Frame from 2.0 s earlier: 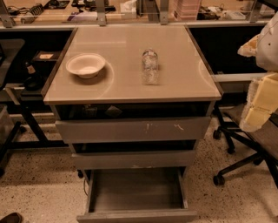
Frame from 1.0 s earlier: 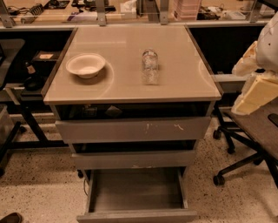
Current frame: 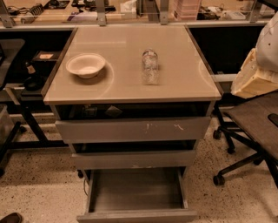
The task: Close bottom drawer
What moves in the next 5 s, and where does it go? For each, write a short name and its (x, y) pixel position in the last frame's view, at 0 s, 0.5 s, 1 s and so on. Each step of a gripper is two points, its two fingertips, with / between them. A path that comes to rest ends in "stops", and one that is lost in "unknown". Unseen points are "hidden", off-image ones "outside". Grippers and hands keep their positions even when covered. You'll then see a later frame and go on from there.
robot gripper with yellow fingers: (233, 93)/(232, 89) (230, 102)/(229, 97) (220, 127)/(220, 122) (208, 149)/(209, 144) (204, 161)/(205, 155) (196, 180)/(197, 176) (189, 200)/(189, 196) (185, 209)/(186, 204) (183, 213)/(184, 209) (179, 220)/(180, 216) (178, 221)/(179, 219)

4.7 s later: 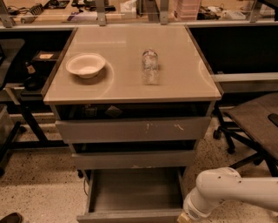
robot gripper with yellow fingers: (178, 221)/(179, 217) (178, 221)/(179, 220) (177, 221)/(178, 221) (176, 221)/(177, 221) (175, 221)/(176, 221) (174, 221)/(175, 221) (173, 221)/(174, 221) (172, 221)/(173, 221) (170, 221)/(171, 221) (167, 221)/(168, 220) (167, 221)/(167, 218)

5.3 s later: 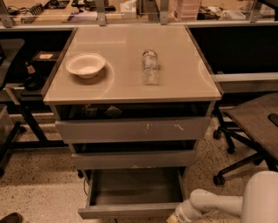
gray bottom drawer: (136, 189) (136, 189) (136, 189) (136, 185) (136, 181) stops
robot gripper with yellow fingers: (167, 221)/(167, 217) (166, 221)/(167, 217) (164, 221)/(165, 214) (164, 221)/(165, 210) (164, 221)/(165, 206) (165, 221)/(166, 213) (166, 220)/(167, 217) (164, 217)/(165, 214) (162, 213)/(162, 211) (160, 209)/(160, 207) (159, 208)/(160, 206)

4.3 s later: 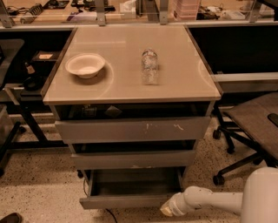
gray bottom drawer: (136, 181) (136, 181) (136, 181) (136, 181) (136, 181) (135, 170) (135, 167) stops
robot gripper with yellow fingers: (160, 210)/(161, 208) (159, 209)/(160, 207) (159, 207)/(159, 205) (158, 206)/(159, 205) (155, 213)/(160, 201) (155, 219)/(159, 195) (155, 217)/(159, 195) (156, 211)/(160, 200) (158, 206)/(159, 205) (155, 199)/(156, 197) (152, 191)/(153, 189)

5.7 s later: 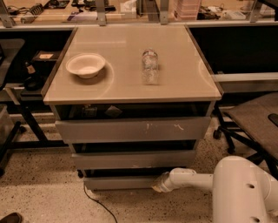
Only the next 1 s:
robot gripper with yellow fingers: (152, 187)/(152, 186) (150, 191)/(152, 184) (146, 202)/(153, 179)

